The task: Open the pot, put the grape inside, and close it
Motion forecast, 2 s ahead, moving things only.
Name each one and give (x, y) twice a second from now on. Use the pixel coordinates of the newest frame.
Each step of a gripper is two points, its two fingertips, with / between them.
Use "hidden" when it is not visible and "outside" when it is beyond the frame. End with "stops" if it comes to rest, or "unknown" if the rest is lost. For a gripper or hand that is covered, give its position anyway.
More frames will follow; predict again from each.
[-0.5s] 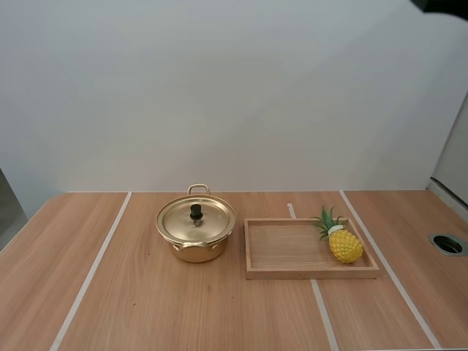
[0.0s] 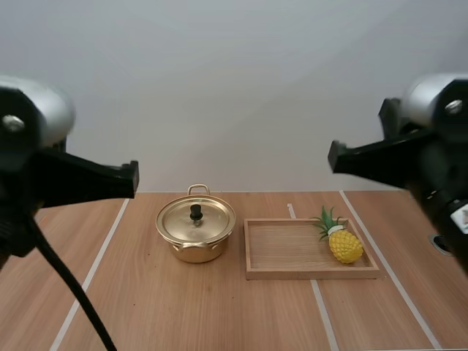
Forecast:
robot's left gripper: (41, 96)/(42, 96) (96, 150)/(97, 150) (137, 223)/(138, 223) (132, 252)/(132, 252) (132, 252)/(132, 252)
robot's right gripper: (398, 90)/(398, 90) (363, 163)/(363, 163) (339, 244)/(339, 244) (338, 260)/(338, 260) (338, 260)/(338, 260)

